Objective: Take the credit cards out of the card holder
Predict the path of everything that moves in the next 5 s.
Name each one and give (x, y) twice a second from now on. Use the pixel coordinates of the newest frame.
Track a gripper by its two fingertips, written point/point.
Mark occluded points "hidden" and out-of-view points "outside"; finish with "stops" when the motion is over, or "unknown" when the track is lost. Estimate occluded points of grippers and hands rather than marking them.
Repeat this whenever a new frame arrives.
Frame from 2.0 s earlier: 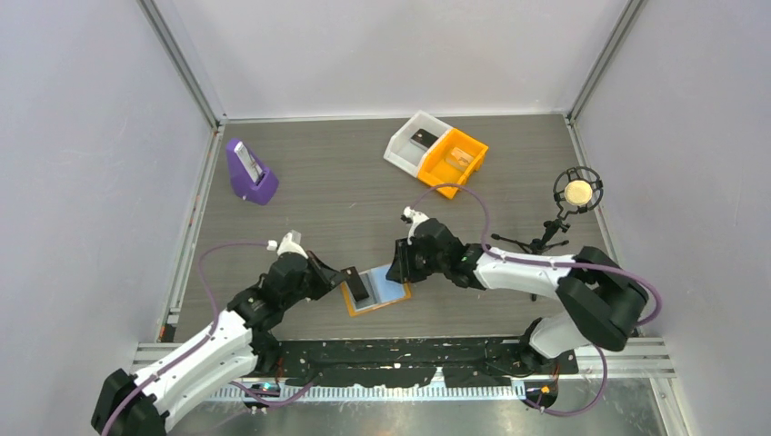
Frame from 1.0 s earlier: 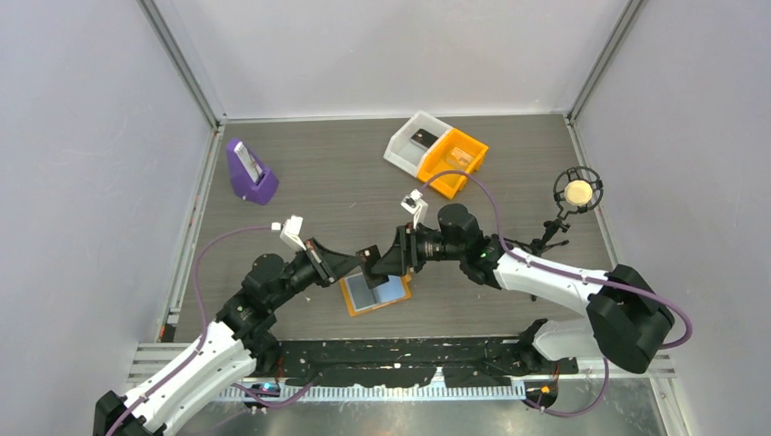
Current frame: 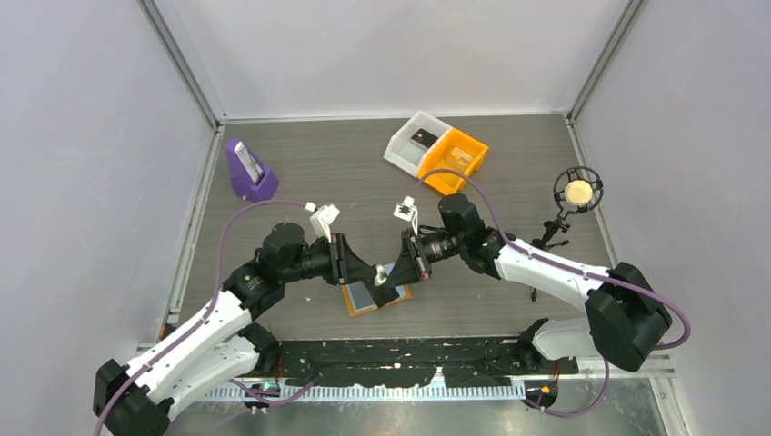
black credit card: (381, 285) (375, 265) (376, 241) (379, 231) (380, 233) (380, 233) (385, 185) (411, 131) (424, 133) stops
robot's left gripper: (370, 270)/(375, 271) (364, 253)/(365, 253) (359, 228)/(359, 227) (363, 222)/(364, 221) (365, 223)/(365, 223) (358, 229)/(362, 227) (325, 245)/(351, 242) (300, 244)/(334, 248) stops
robot's right gripper: (385, 284)/(385, 284) (392, 256)/(401, 252) (404, 223)/(410, 223) (401, 221)/(405, 221) (399, 229)/(400, 229) (397, 228)/(397, 228) (400, 173)/(400, 173) (423, 127)/(424, 127) (432, 128)/(433, 128) stops

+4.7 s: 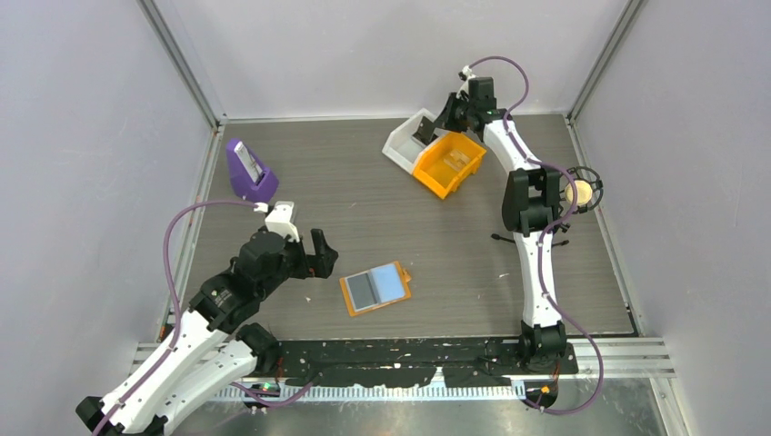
robot's left gripper: (301, 249)/(336, 252) (302, 250)/(337, 252) (301, 252)/(335, 251) (295, 268)/(329, 264) (299, 276)/(332, 273) (316, 290)/(345, 285) (289, 272)/(322, 267) (263, 274)/(294, 264) stops
robot's right gripper: (433, 125)/(433, 125) (435, 125)/(437, 125) (438, 120)/(440, 120) (422, 127)/(427, 127) (392, 200)/(403, 198) (370, 272)/(381, 269) (347, 290)/(368, 279) (344, 294)/(368, 283) (350, 295)/(369, 285) (348, 296)/(371, 285) (352, 294)/(364, 288)

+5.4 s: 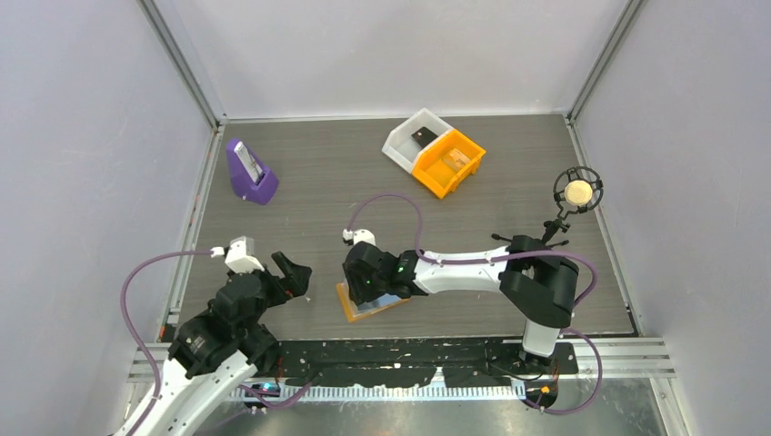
black credit card: (363, 294) (363, 291) (364, 290) (365, 290) (366, 290) (369, 288) (375, 287) stops
robot's left gripper: (278, 277)/(309, 267) (297, 281)/(325, 273) (316, 286)/(332, 280) (331, 276)/(342, 273) (336, 275)/(347, 272) (344, 275)/(355, 272) (352, 275)/(363, 271) (360, 271)/(370, 268) (351, 277)/(363, 273) (356, 278)/(368, 273) (358, 281)/(369, 277)
robot's right gripper: (352, 295)/(362, 291) (352, 291)/(363, 288) (353, 290)/(363, 287) (354, 290)/(364, 287) (355, 289)/(364, 286) (355, 284)/(369, 281) (370, 276)/(385, 271) (382, 267)/(395, 263) (379, 275)/(387, 273) (383, 283)/(390, 282) (382, 284)/(387, 283)

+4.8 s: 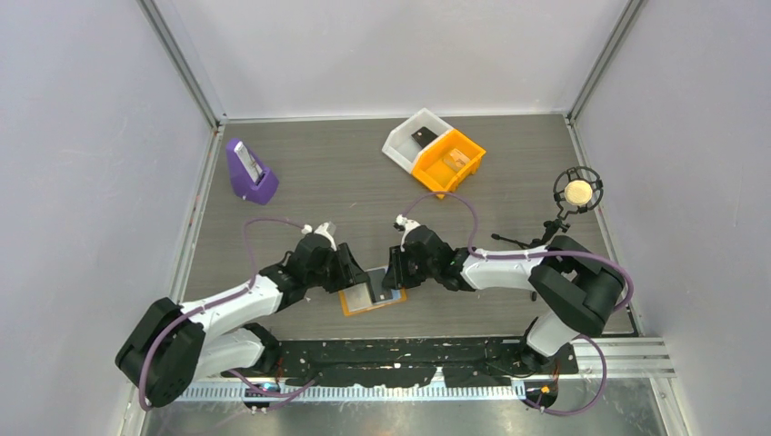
black credit card: (379, 285) (379, 285) (378, 285) (377, 284) (367, 284) (360, 284) (367, 295) (374, 304) (374, 303) (374, 270) (382, 181)
robot's left gripper: (356, 281)/(367, 276) (361, 279)/(371, 275) (365, 277)/(370, 275) (367, 279)/(367, 279) (358, 278)/(358, 278) (346, 273)/(347, 273) (363, 289)/(363, 289) (368, 295)/(369, 295) (368, 295)/(369, 295) (338, 271)/(362, 279) (292, 260)/(325, 263)
robot's right gripper: (383, 284)/(389, 283) (381, 284)/(385, 283) (381, 284)/(386, 283) (382, 283)/(386, 283) (384, 283)/(388, 282) (387, 270)/(393, 267) (386, 274)/(389, 268) (382, 286)/(384, 282) (380, 290)/(380, 289) (381, 273)/(381, 272) (389, 172)/(389, 172)

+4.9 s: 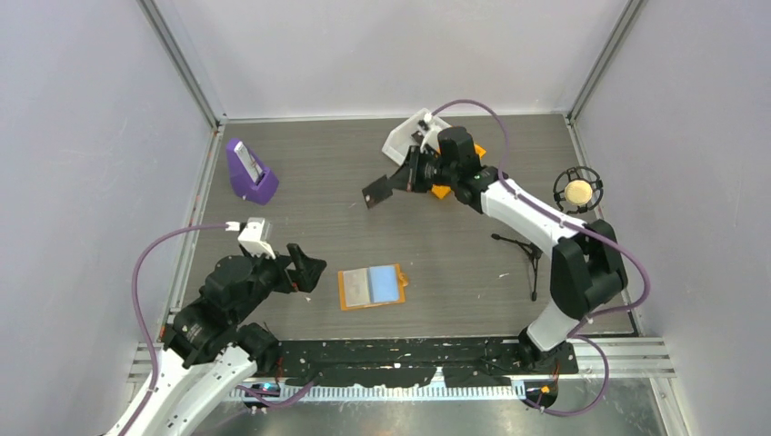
black credit card: (377, 191) (404, 127) (424, 130) stops
robot's left gripper: (293, 258)/(325, 261) (288, 265)/(321, 269) (287, 265)/(320, 270) (288, 265)/(321, 271) (288, 265)/(321, 271) (288, 265)/(321, 272) (287, 265)/(320, 271) (290, 266)/(322, 269) (281, 272)/(315, 269) (263, 271)/(297, 264) (259, 272)/(292, 264)
robot's right gripper: (387, 185)/(387, 185) (411, 125)/(411, 125) (430, 125)/(430, 126) (432, 123)/(432, 124) (431, 132)/(432, 133) (433, 124)/(434, 127) (432, 123)/(434, 125) (415, 125)/(424, 128) (373, 230)/(393, 228) (353, 278)/(374, 273) (337, 288)/(363, 281)

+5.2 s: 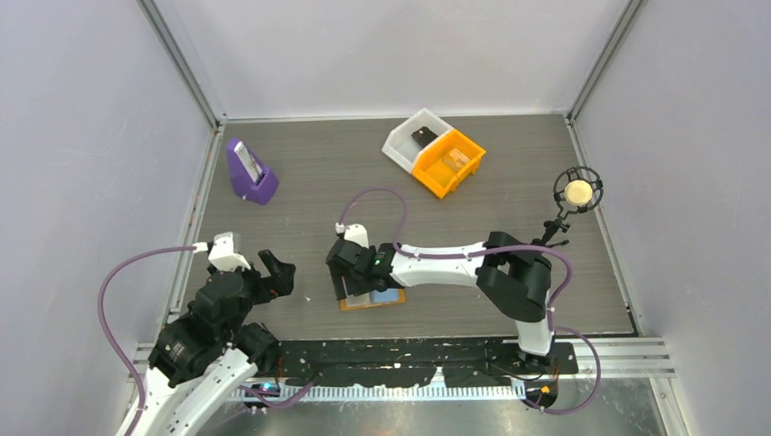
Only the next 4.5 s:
orange card holder: (372, 287) (374, 288) (376, 288) (378, 287) (378, 287) (378, 287) (373, 287) (372, 285) (375, 284) (398, 273)
robot's left gripper: (259, 272)/(292, 264) (272, 274)/(304, 268) (304, 284)/(330, 277) (319, 284)/(340, 277) (316, 283)/(337, 275) (295, 275)/(317, 267) (295, 280)/(316, 272) (304, 285)/(323, 278) (321, 289)/(340, 282) (324, 287)/(342, 281)
robot's right gripper: (340, 291)/(365, 284) (355, 290)/(368, 285) (365, 287)/(372, 286) (370, 278)/(378, 277) (382, 272)/(399, 269) (353, 290)/(374, 282) (360, 290)/(370, 286) (365, 288)/(369, 286) (372, 284)/(380, 282) (398, 265)/(408, 264)

